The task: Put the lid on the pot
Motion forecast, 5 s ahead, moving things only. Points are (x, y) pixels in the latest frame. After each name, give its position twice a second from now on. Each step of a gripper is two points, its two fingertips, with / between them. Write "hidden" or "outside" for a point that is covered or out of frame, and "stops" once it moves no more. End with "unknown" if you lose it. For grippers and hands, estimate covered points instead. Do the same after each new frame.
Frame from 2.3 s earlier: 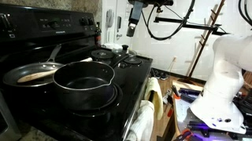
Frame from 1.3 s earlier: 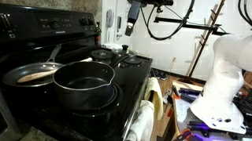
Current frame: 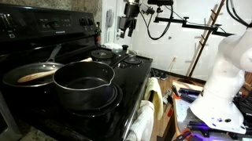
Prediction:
gripper: (129, 37)/(122, 38) (130, 38)/(122, 39) (130, 39)/(122, 39) (131, 40)/(122, 41) (128, 44)/(119, 43) (130, 42)/(121, 42) (130, 46)/(122, 46) (130, 47)/(122, 48) (128, 48)/(123, 49) (128, 46)/(122, 47) (127, 45)/(122, 45)

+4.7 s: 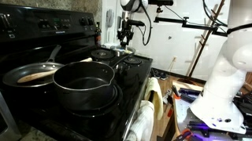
glass lid with steel rim and black knob: (123, 50) (122, 49) (117, 46) (108, 39) (103, 35) (100, 34) (93, 28) (93, 25) (95, 30) (90, 41) (84, 50)
gripper: (127, 45)/(122, 46) (127, 46)/(122, 46) (122, 41)/(116, 42) (113, 33)/(108, 33) (110, 32)/(105, 31) (108, 30)/(103, 30) (98, 20)/(93, 20) (101, 15)/(97, 15) (103, 21)/(99, 21) (97, 27)/(94, 27) (92, 38)/(89, 39)

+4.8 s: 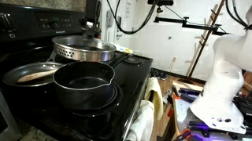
glass lid with steel rim and black knob: (84, 48) (85, 54) (85, 62) (85, 69) (86, 71) (86, 72) (85, 72) (84, 73) (83, 74) stops
gripper: (92, 34)/(90, 35) (92, 39)/(90, 41) (94, 49)/(92, 52) (92, 52)/(90, 57) (92, 54)/(90, 59) (91, 55)/(89, 59) (90, 55)/(89, 60) (90, 54)/(89, 59) (88, 57)/(88, 63) (87, 59)/(86, 65) (86, 58)/(85, 64)

